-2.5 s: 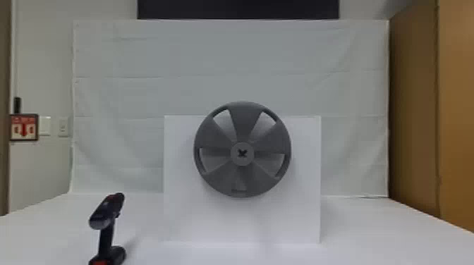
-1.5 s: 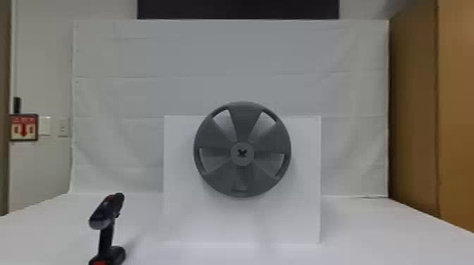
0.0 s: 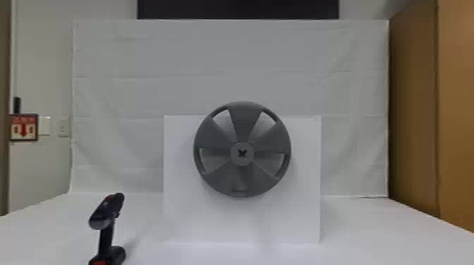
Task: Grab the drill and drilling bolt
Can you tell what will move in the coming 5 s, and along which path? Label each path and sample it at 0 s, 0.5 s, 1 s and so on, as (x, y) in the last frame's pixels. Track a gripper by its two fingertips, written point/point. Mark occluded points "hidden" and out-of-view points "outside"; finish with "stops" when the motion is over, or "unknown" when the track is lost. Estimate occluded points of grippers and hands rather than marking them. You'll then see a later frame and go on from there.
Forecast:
dark cordless drill: (107, 230) (107, 230) (107, 230) (107, 230) (107, 230) (107, 230) (105, 229) (105, 228) (115, 227) (124, 225) (141, 220)
robot's left gripper: outside (65, 264)/(111, 259) (72, 254)/(113, 250) (68, 249)/(108, 245) (72, 243)/(110, 240) (75, 239)/(112, 236) (82, 234)/(113, 232) (99, 236)/(108, 235) (103, 237)/(111, 236) (117, 232)/(125, 231) (137, 227)/(145, 226)

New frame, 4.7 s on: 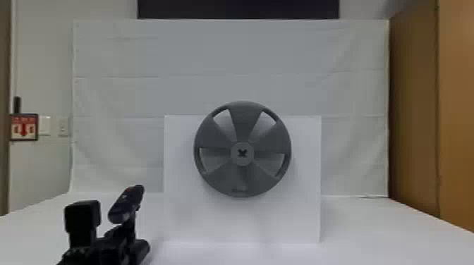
dark cordless drill: (128, 224) (150, 218) (168, 218) (196, 219) (212, 213) (218, 205) (220, 199) stops
robot's left gripper: (124, 230)/(133, 229) (145, 222)/(154, 222) (164, 223)/(173, 223) (194, 224)/(203, 225) (211, 220)/(220, 220) (215, 213)/(225, 213) (217, 205)/(227, 205) stops

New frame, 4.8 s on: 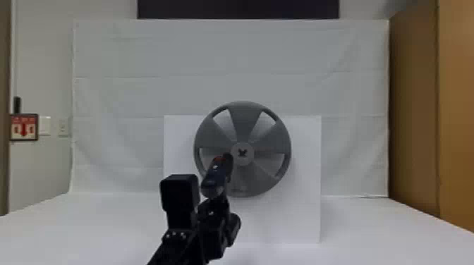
dark cordless drill: (218, 197) (222, 196) (224, 197) (224, 198) (222, 199) (212, 199) (196, 199) (181, 207) (167, 215) (157, 223) (154, 232)
robot's left gripper: (215, 203)/(225, 203) (219, 202)/(228, 203) (220, 203)/(230, 203) (221, 203)/(230, 204) (219, 205)/(229, 205) (209, 205)/(219, 205) (188, 204)/(198, 204) (162, 212)/(172, 212) (155, 219)/(165, 219) (153, 228)/(162, 228) (150, 237)/(160, 237)

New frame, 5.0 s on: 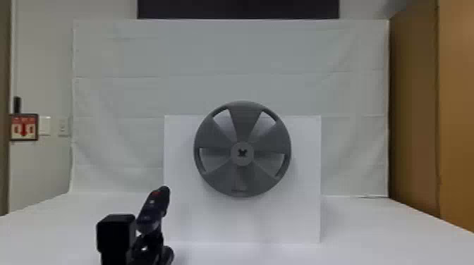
dark cordless drill: (154, 232) (155, 240) (154, 241) (151, 243) stops
robot's left gripper: (150, 237)/(160, 237) (150, 244)/(160, 244) (149, 246)/(159, 246) (146, 247)/(156, 247) (137, 248)/(163, 248) (128, 252)/(169, 252) (128, 254)/(170, 254) (128, 254)/(171, 255) (122, 258)/(168, 258) outside outside

